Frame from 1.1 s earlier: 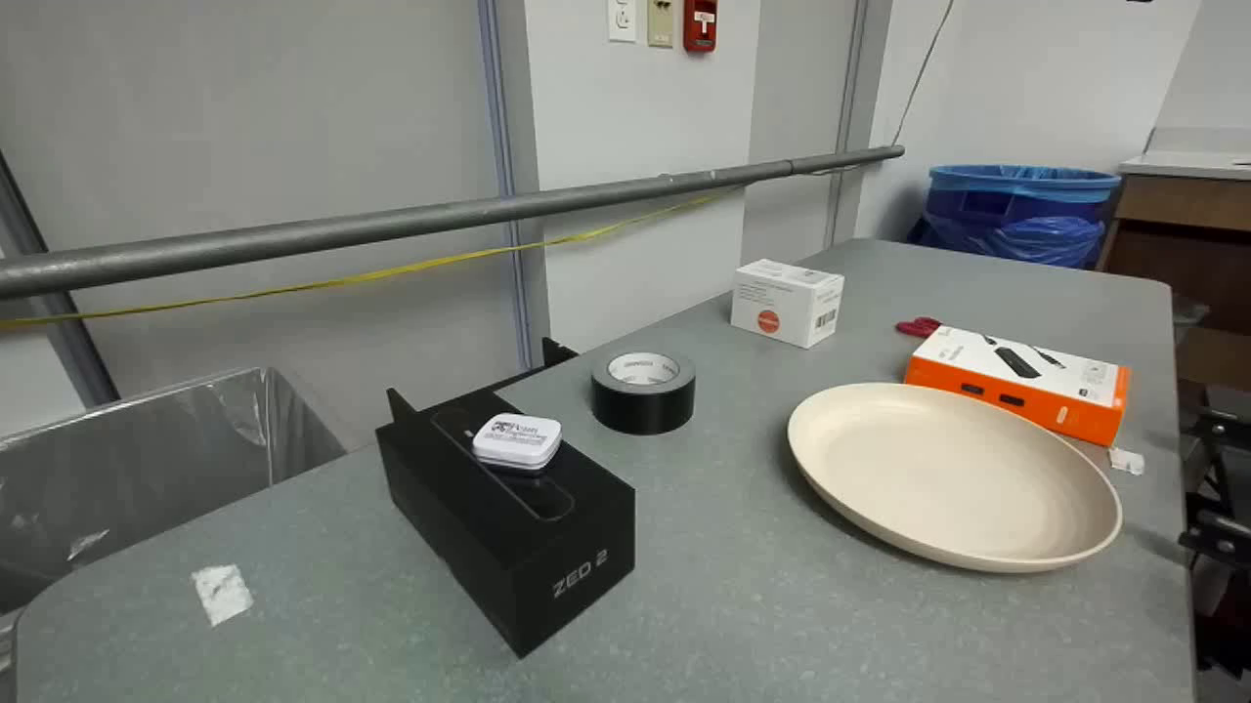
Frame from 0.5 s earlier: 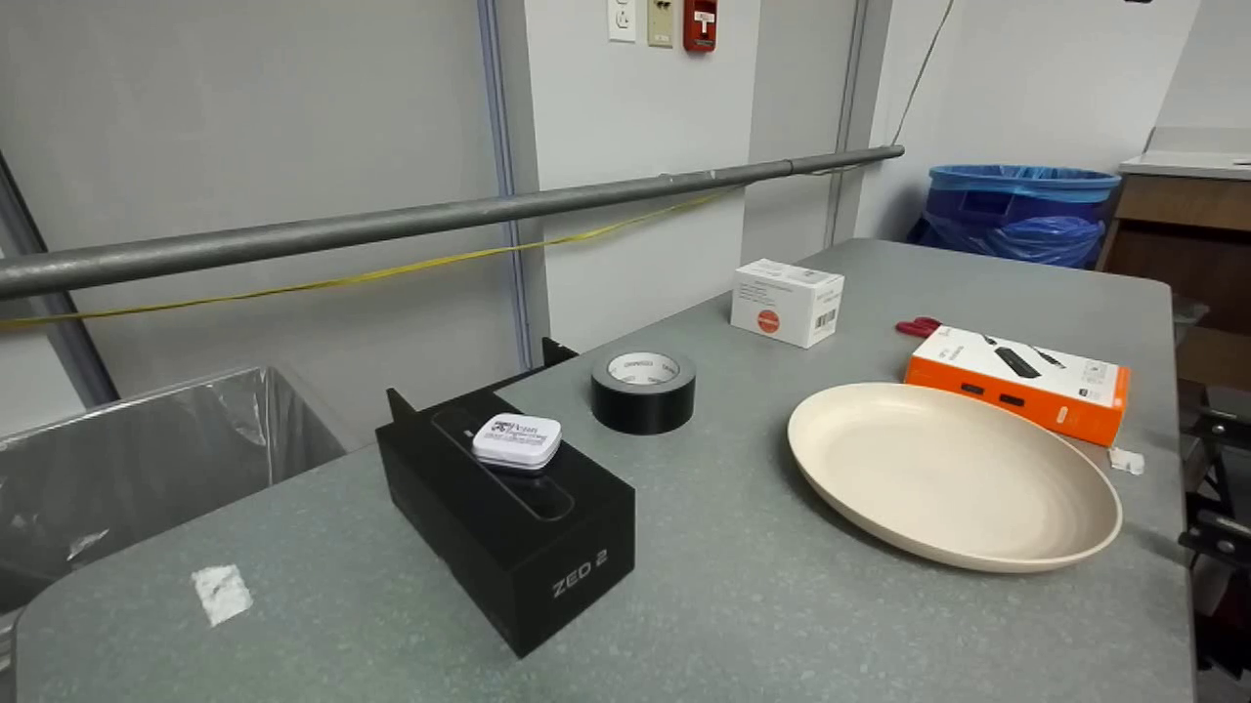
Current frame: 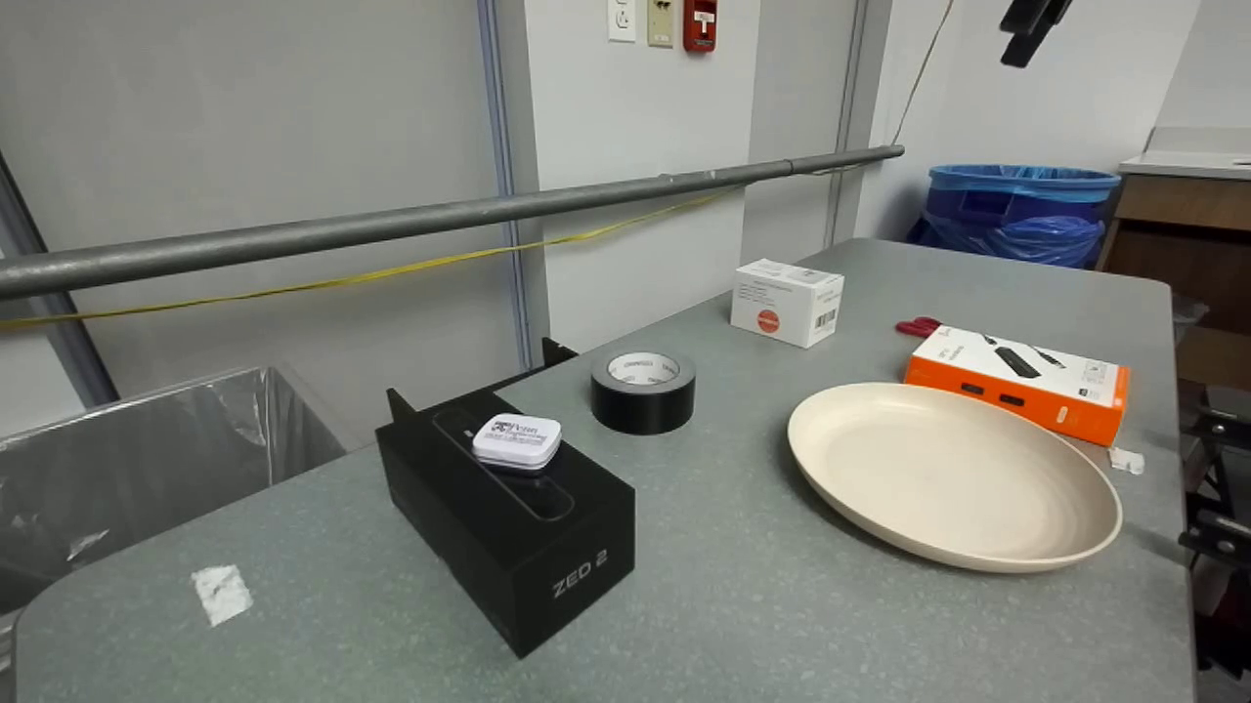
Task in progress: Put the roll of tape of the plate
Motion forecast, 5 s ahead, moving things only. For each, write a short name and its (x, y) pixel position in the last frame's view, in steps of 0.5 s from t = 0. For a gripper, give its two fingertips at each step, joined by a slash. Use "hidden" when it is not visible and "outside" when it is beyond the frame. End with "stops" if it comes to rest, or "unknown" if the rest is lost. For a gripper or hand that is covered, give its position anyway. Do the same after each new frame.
black roll of tape: (643, 392) (643, 392) (643, 392) (643, 392) (643, 392) (643, 392) (643, 392) (643, 392) (640, 380) (636, 368) (714, 340)
gripper: (1014, 63)/(1014, 34) (966, 117)/(961, 101) (952, 125)/(945, 109) (810, 207)/(783, 211) (734, 273)/(695, 284) (730, 286)/(692, 301) (720, 335)/(683, 357) (688, 351)/(649, 374) (666, 365)/(639, 379) (658, 366)/(646, 372) (702, 307)/(693, 312)

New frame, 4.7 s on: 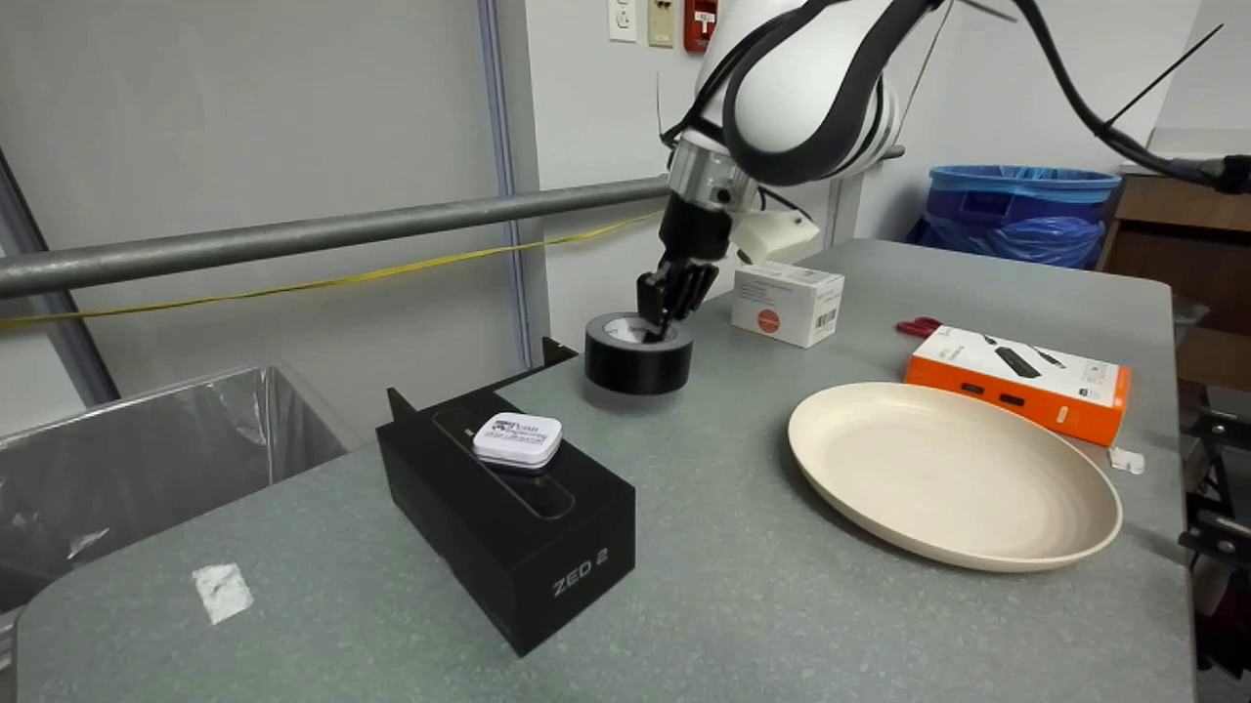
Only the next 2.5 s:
black roll of tape: (637, 353) (781, 328) (914, 316) (947, 380) (934, 426) (926, 447)
gripper: (664, 343)/(653, 348) (761, 288)/(756, 294) (901, 304)/(905, 311) (921, 353)/(927, 364) (913, 400)/(917, 412) (882, 389)/(885, 418)

